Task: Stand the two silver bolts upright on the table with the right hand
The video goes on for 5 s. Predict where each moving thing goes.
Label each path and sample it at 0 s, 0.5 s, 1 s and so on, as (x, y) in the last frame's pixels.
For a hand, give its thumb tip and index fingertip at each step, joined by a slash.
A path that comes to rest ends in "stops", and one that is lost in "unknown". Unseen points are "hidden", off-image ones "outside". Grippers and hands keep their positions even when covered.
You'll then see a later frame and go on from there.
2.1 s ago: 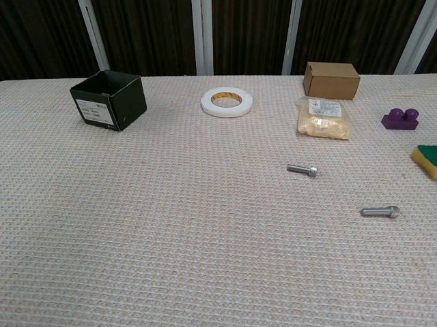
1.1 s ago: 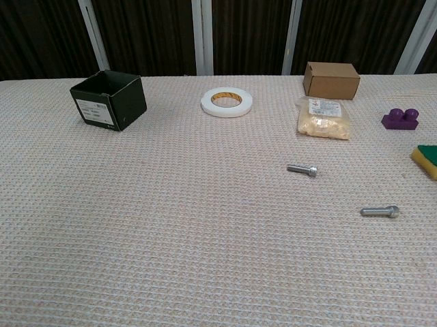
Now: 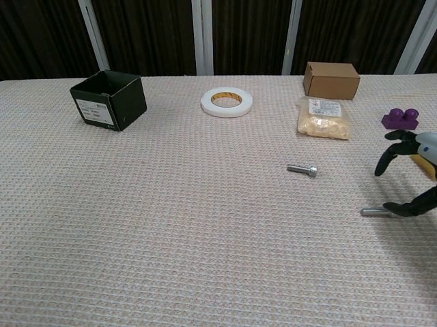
silver bolt: (380, 212) (380, 212) (380, 212) (380, 212) (380, 211) (377, 210) (377, 202) (382, 194) (384, 192) (384, 194) (384, 196)
five-fingered robot hand: (384, 205)/(377, 174) (381, 211)/(377, 188) (377, 217)/(375, 198) (374, 219)/(374, 203) (371, 217)/(373, 207) (366, 213)/(368, 203) (369, 204)/(372, 193) (377, 197)/(380, 187) (380, 195)/(383, 185) (381, 195)/(383, 186) (380, 191)/(378, 177)

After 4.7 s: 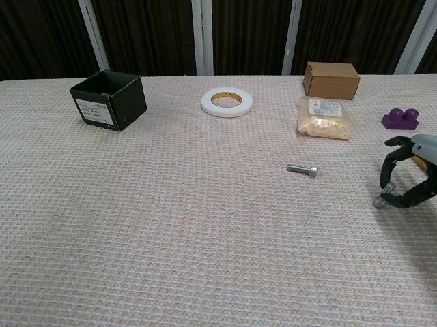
five-fingered robot hand: (382, 196)/(383, 187) (378, 188)/(374, 171) (365, 178)/(357, 155) (312, 167)/(308, 145) (289, 166)/(289, 146) (288, 172)/(289, 155) (291, 174)/(293, 163) (291, 176)/(294, 167) (293, 176)/(296, 168) stops

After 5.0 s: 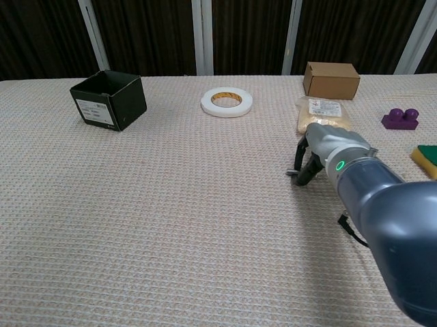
silver bolt: (302, 172) (301, 167) (300, 163) stops
five-fingered robot hand: (293, 176)/(297, 170) (292, 170)/(296, 162) (294, 166)/(298, 158) (296, 163)/(301, 156) (297, 162)/(301, 156) (297, 161)/(300, 155) (297, 162)/(299, 155) (290, 161)/(290, 136) (365, 119)/(356, 70) outside outside

